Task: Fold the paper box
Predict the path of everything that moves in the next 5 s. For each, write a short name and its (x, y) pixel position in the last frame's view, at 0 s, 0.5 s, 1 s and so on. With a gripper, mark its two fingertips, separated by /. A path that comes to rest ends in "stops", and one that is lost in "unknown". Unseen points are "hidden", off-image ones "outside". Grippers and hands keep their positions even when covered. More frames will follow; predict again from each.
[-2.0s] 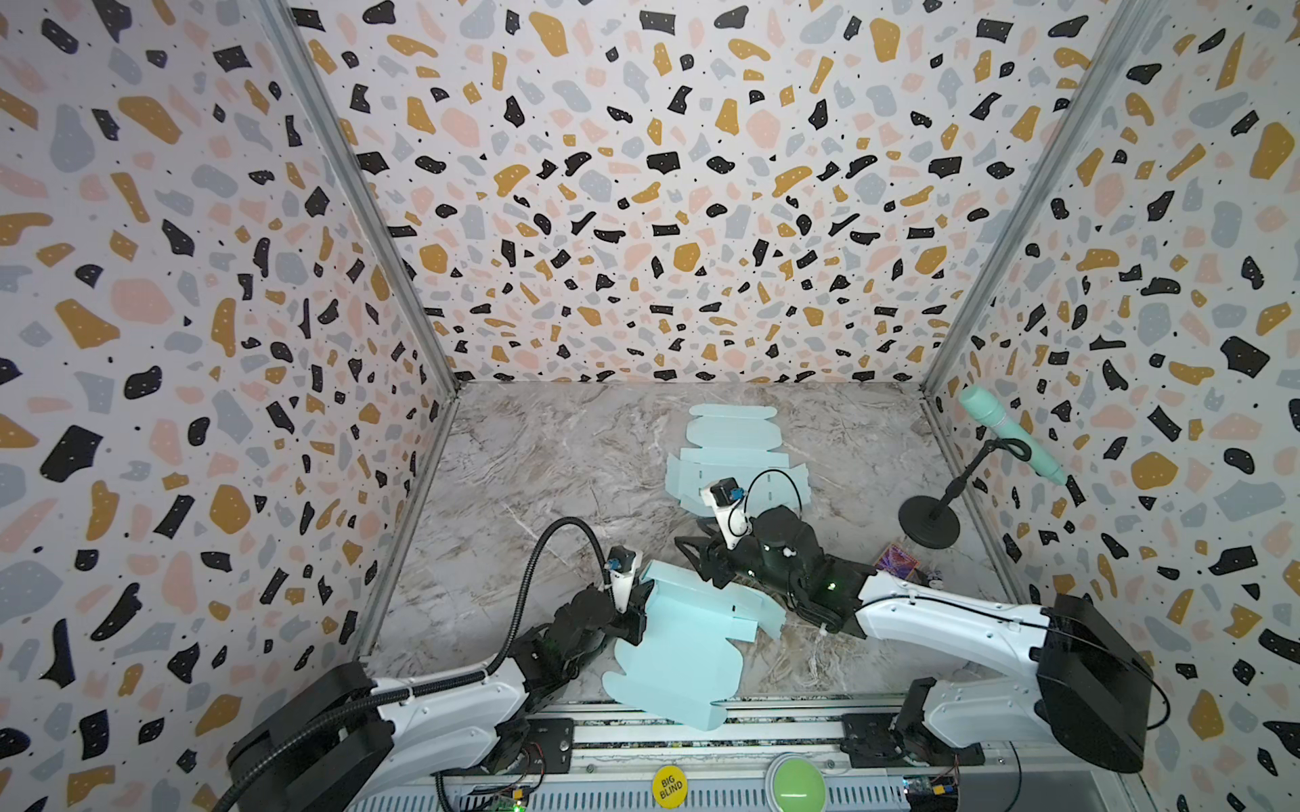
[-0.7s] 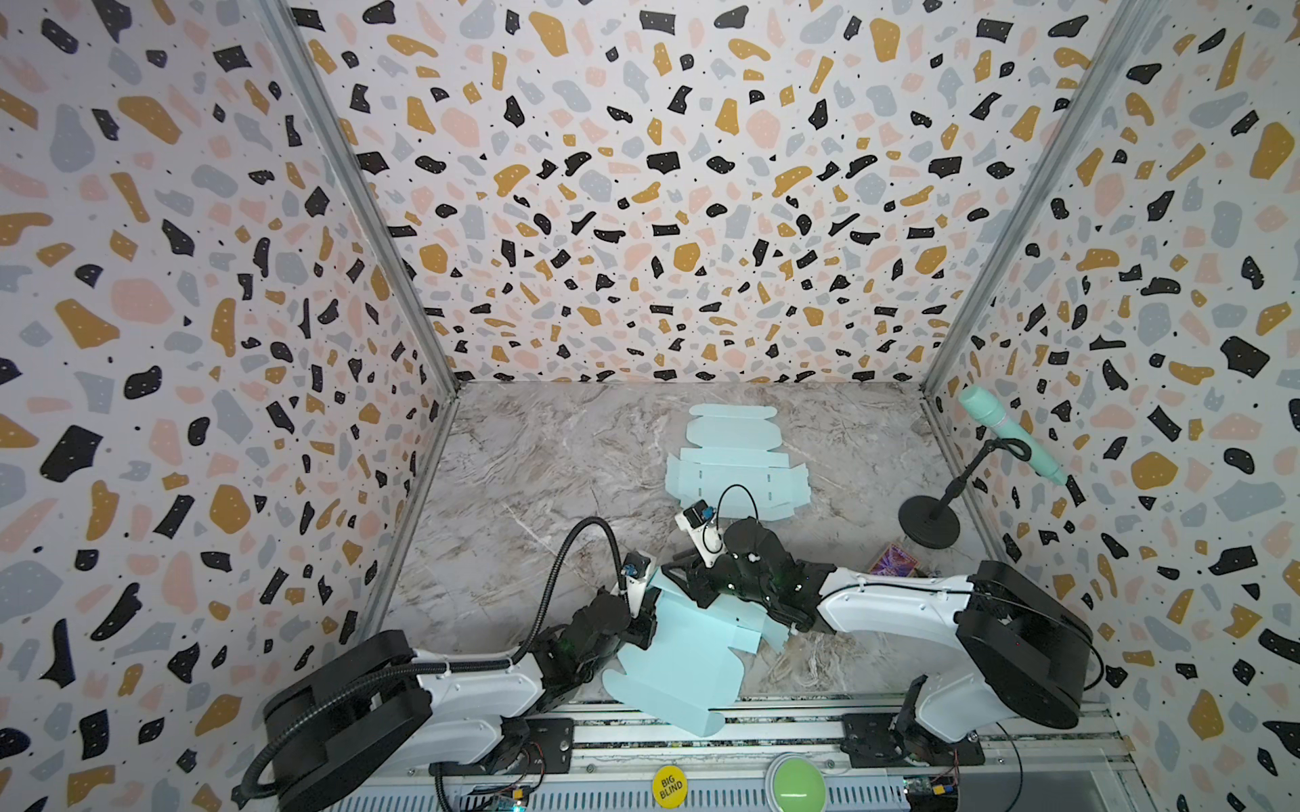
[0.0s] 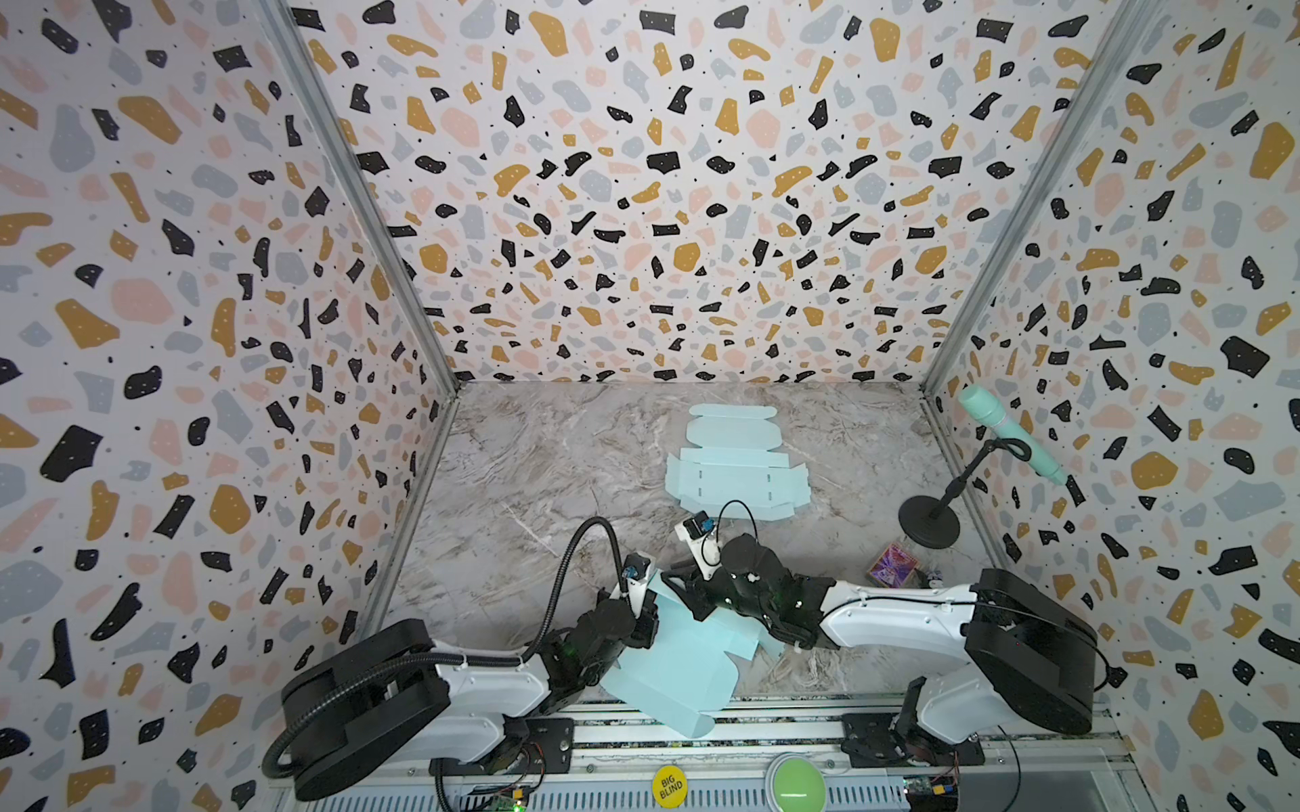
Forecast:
mint green paper box: (689, 652) (689, 652) (689, 652) (689, 652) (689, 652) (680, 639) (674, 629) (674, 623) (673, 620) (670, 611) (668, 602)
robot's left gripper: (651, 581)/(657, 584) (649, 589)/(656, 592) (654, 592)/(657, 594) (652, 590)/(662, 594) (652, 583)/(657, 586) (647, 582)/(651, 584) (621, 569)/(625, 569) (620, 569)/(624, 570) (619, 569)/(623, 569) (607, 565)/(611, 565) (599, 557)/(603, 557)
robot's right gripper: (660, 575)/(668, 569) (664, 577)/(672, 571) (666, 578)/(673, 573) (668, 578)/(674, 573) (667, 579)/(673, 574) (677, 579)/(691, 570) (727, 554)/(727, 554) (725, 571)/(725, 571) (700, 572)/(701, 572) (730, 576)/(741, 563) (762, 589)/(767, 582)

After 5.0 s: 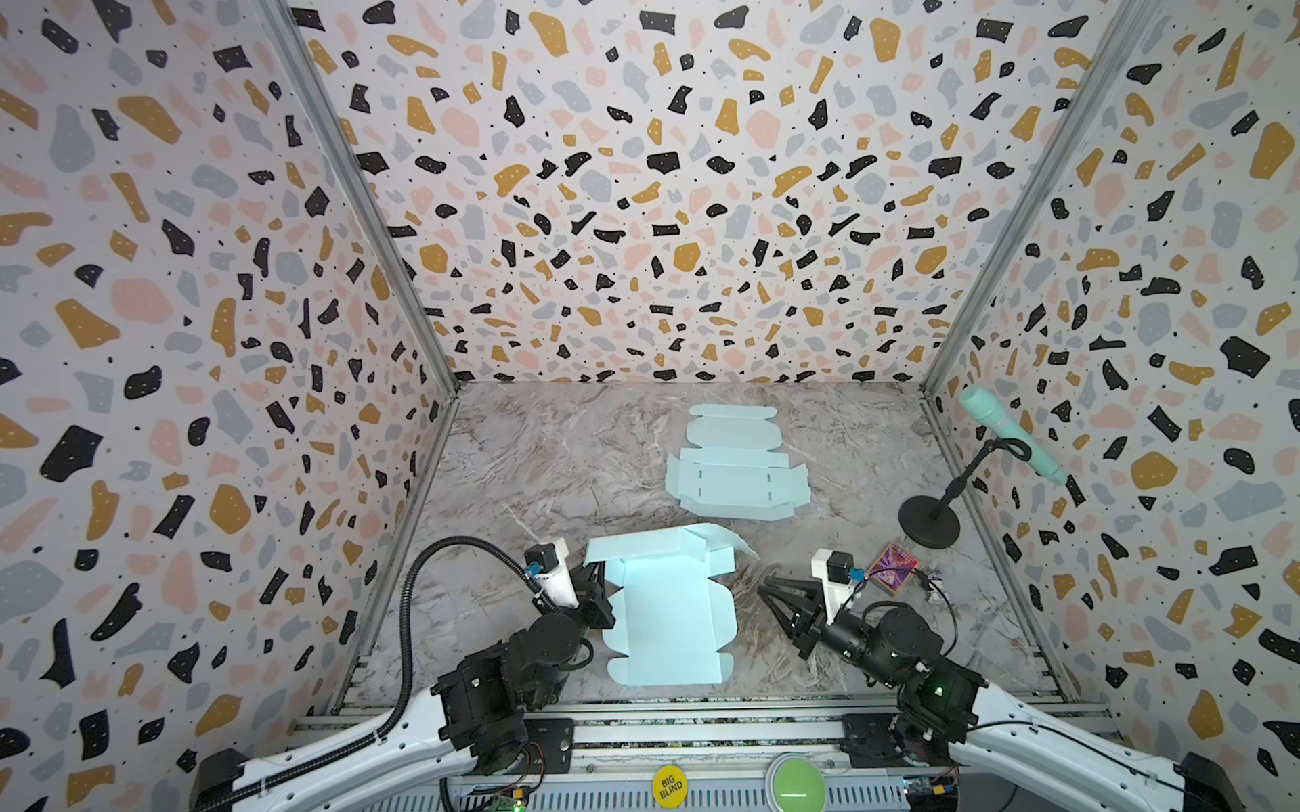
mint green paper box: (668, 601) (670, 609) (673, 610) (671, 608) (671, 608) (672, 609) (666, 610) (666, 618) (669, 629) (671, 637) (678, 627)
robot's left gripper: (599, 556)/(603, 556) (606, 560)/(610, 559) (611, 559)/(615, 559) (605, 557)/(609, 557) (607, 558)/(610, 558) (610, 560)/(614, 561) (602, 562)/(606, 562) (604, 558)/(608, 558) (631, 569)/(635, 570) stops
robot's right gripper: (759, 590)/(764, 583) (738, 573)/(739, 572) (731, 568)/(731, 568) (747, 572)/(747, 572) (732, 573)/(732, 573) (710, 574)/(710, 574) (734, 576)/(738, 569) (776, 570)/(783, 562) (739, 596)/(741, 591) (728, 620)/(731, 611) (720, 593)/(728, 582)

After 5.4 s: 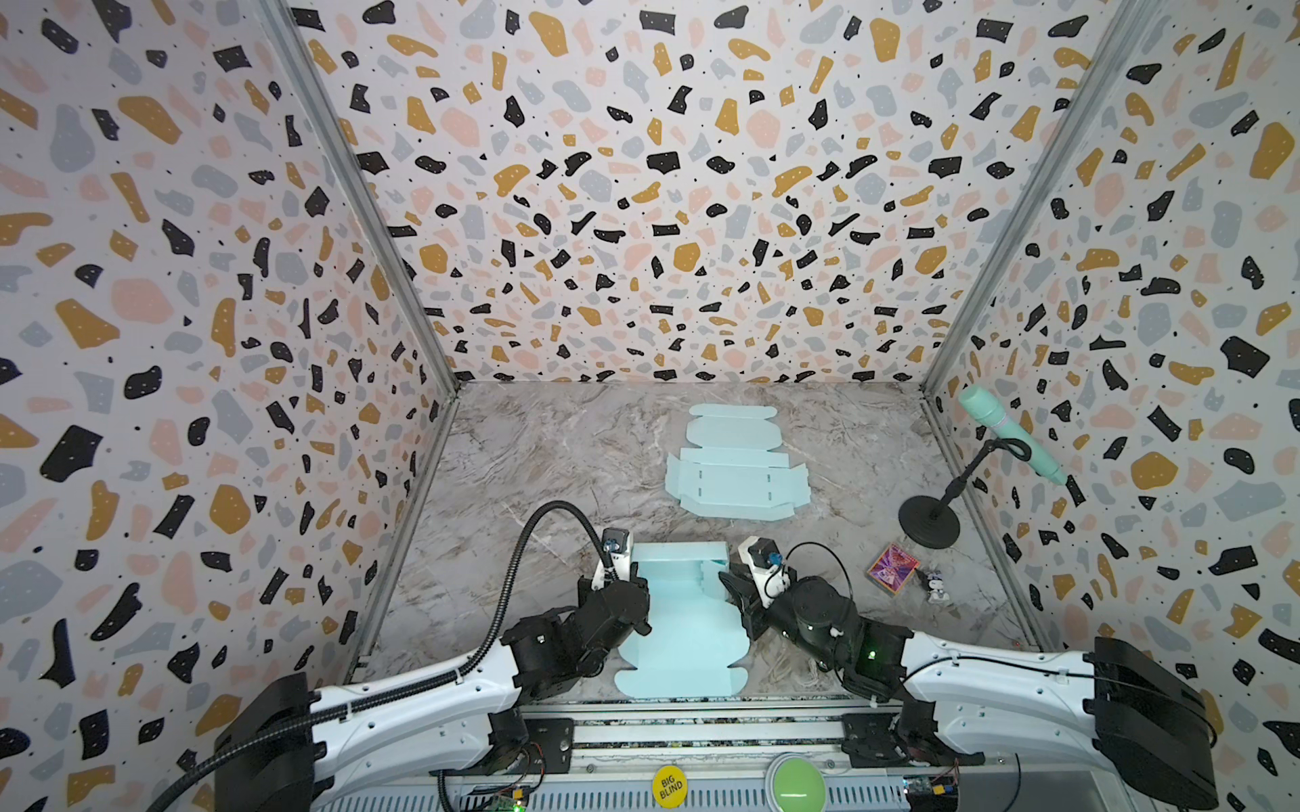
mint green paper box: (682, 619) (684, 615) (685, 611) (688, 611) (690, 611) (691, 614) (682, 629) (676, 638) (672, 643) (666, 648) (663, 650)
robot's right gripper: (719, 572)/(727, 566) (714, 555)/(720, 552) (714, 551)/(723, 547) (722, 540)/(726, 539) (721, 541)/(727, 540) (719, 563)/(742, 556) (716, 588)/(748, 572) (692, 572)/(719, 558) (674, 573)/(697, 560) (670, 580)/(691, 567) (667, 586)/(687, 572)

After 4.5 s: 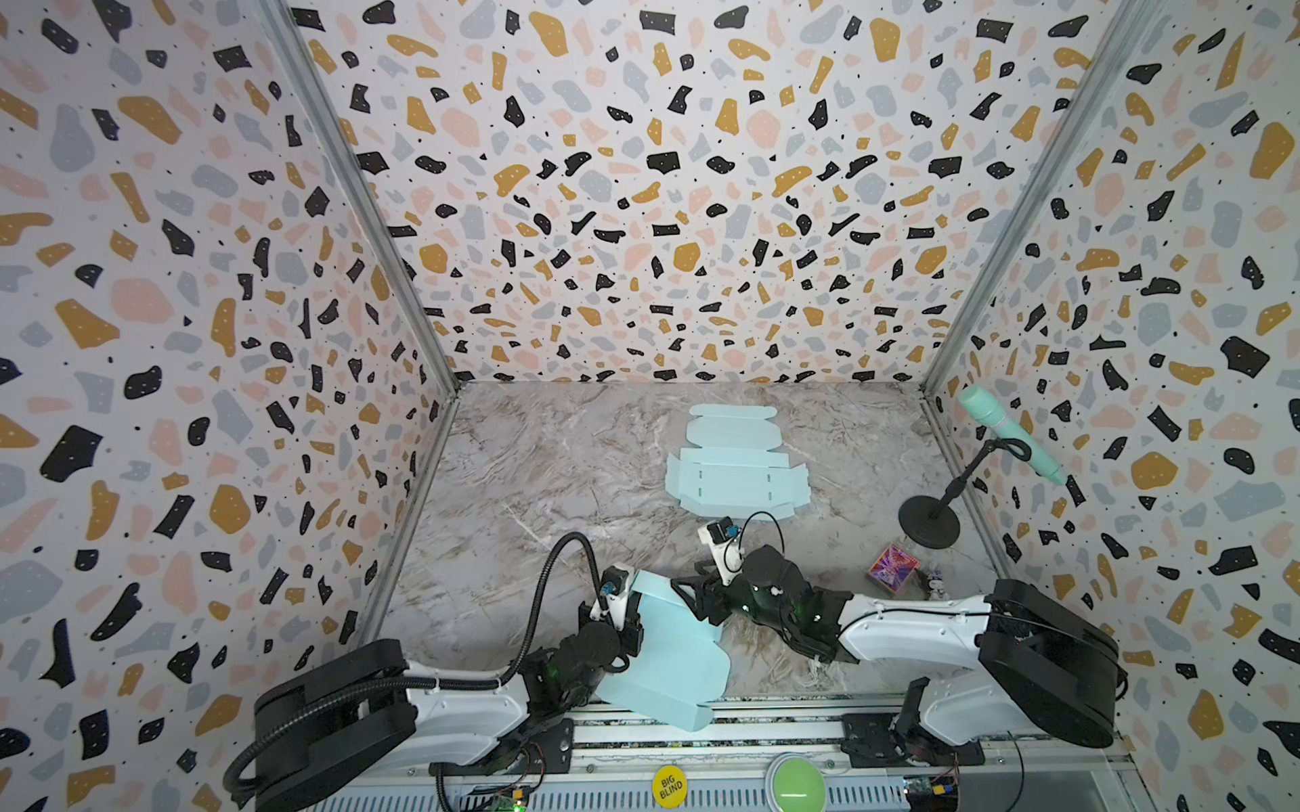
robot's right gripper: (670, 580)/(691, 567) (667, 586)/(687, 572) (659, 600)/(678, 587) (662, 600)/(680, 587) (666, 598)/(685, 585) (668, 583)/(694, 564) (655, 581)/(675, 563) (653, 601)/(667, 584) (661, 607)/(674, 594) stops

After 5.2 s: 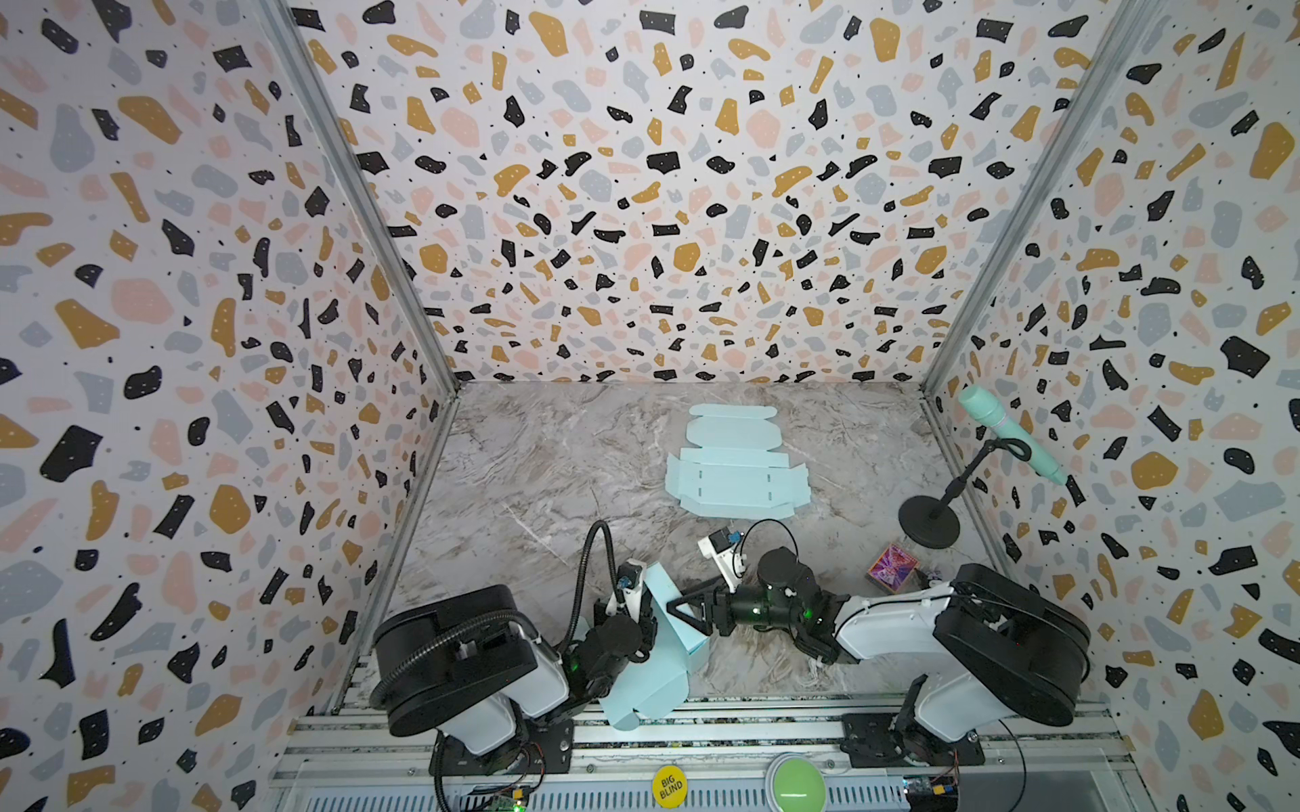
mint green paper box: (656, 648) (655, 648) (654, 648) (655, 648) (656, 648) (655, 648) (653, 647) (655, 644) (661, 640) (670, 633) (677, 625)
robot's left gripper: (643, 584)/(653, 587) (645, 584)/(656, 588) (646, 584)/(657, 588) (645, 585)/(657, 590) (643, 585)/(657, 591) (639, 590)/(653, 595) (632, 583)/(648, 588) (615, 579)/(637, 584) (619, 574)/(641, 576) (617, 564)/(641, 566) (594, 566)/(643, 567)
robot's right gripper: (666, 605)/(677, 595) (668, 606)/(677, 598) (668, 606)/(677, 598) (671, 606)/(681, 597) (675, 604)/(688, 593) (658, 602)/(682, 580) (656, 607)/(683, 584) (661, 601)/(687, 579) (680, 592)/(703, 576) (699, 586)/(720, 574) (711, 586)/(732, 576)

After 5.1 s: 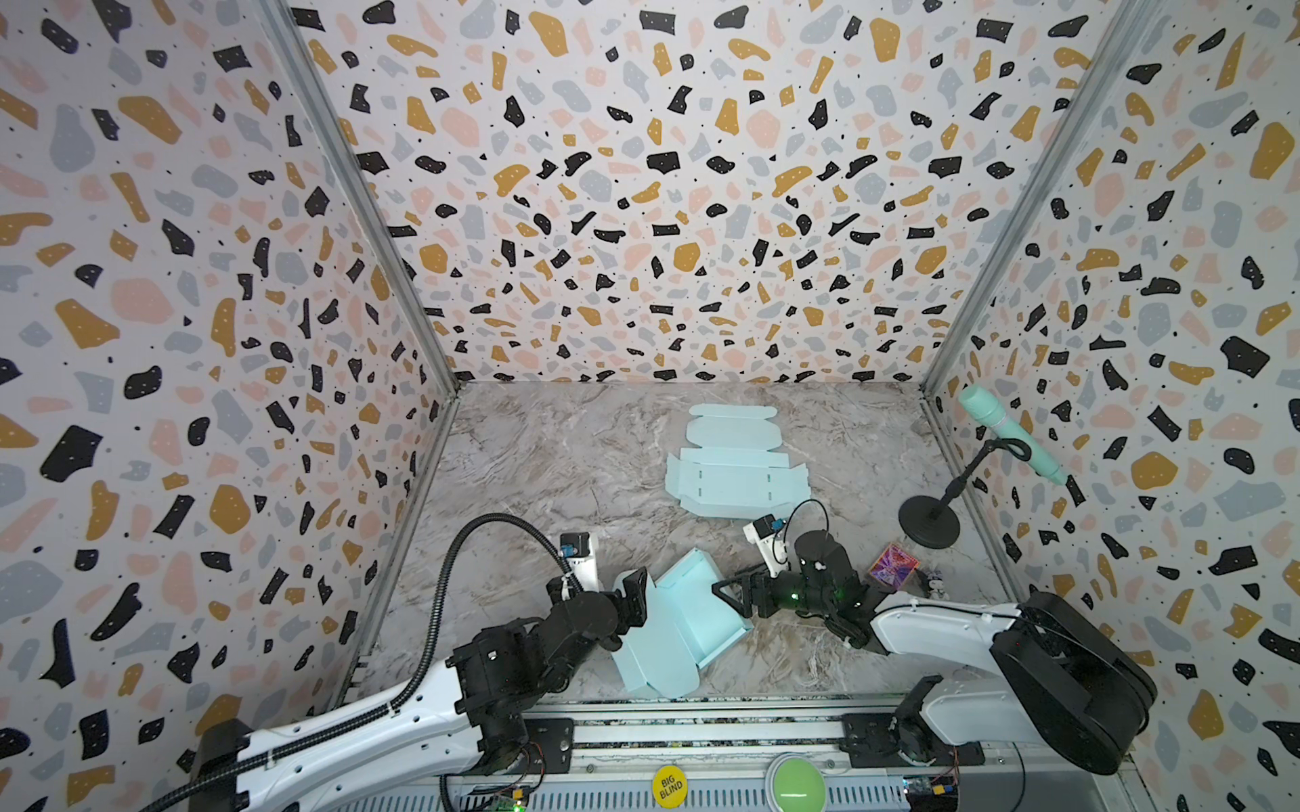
mint green paper box: (678, 623) (684, 622) (689, 621) (695, 619) (682, 605) (682, 610) (689, 623) (691, 625) (692, 611) (691, 598) (689, 589)
robot's left gripper: (593, 570)/(644, 571) (608, 582)/(653, 584) (630, 593)/(652, 594) (643, 591)/(646, 591) (648, 564)/(649, 564) (664, 565)/(666, 566) (691, 575)/(692, 576) (694, 575)/(695, 576) (679, 555)/(697, 572) (625, 544)/(657, 561) (604, 560)/(638, 567)
robot's right gripper: (713, 585)/(734, 575) (720, 588)/(741, 579) (720, 590)/(741, 581) (719, 597)/(743, 582) (724, 607)/(745, 585) (738, 593)/(759, 558) (715, 576)/(732, 539) (710, 571)/(717, 551) (717, 560)/(717, 559) (733, 548)/(733, 547) (730, 551)/(730, 551)

